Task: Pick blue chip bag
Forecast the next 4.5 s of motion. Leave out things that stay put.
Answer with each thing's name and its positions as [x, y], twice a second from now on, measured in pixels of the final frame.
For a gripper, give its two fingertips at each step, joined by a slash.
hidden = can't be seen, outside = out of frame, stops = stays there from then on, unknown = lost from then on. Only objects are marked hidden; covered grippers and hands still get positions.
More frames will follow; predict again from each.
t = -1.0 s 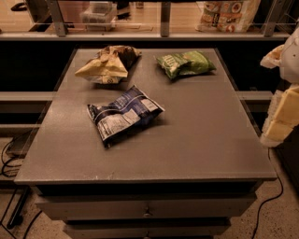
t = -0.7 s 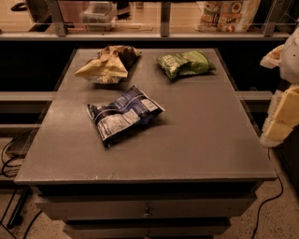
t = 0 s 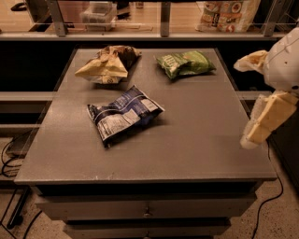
blue chip bag: [124, 115] [124, 115] [124, 115] [124, 115] [124, 115] [124, 115] [124, 115] [121, 115] [112, 116] [122, 108]
robot gripper: [235, 66]/[246, 145] [209, 65]/[219, 142] [203, 66]/[213, 143] [186, 75]/[190, 143] [169, 84]/[167, 144] [160, 88]/[154, 139] [153, 92]/[145, 134] [146, 95]/[139, 125] [140, 99]/[138, 109] [144, 85]/[142, 93]

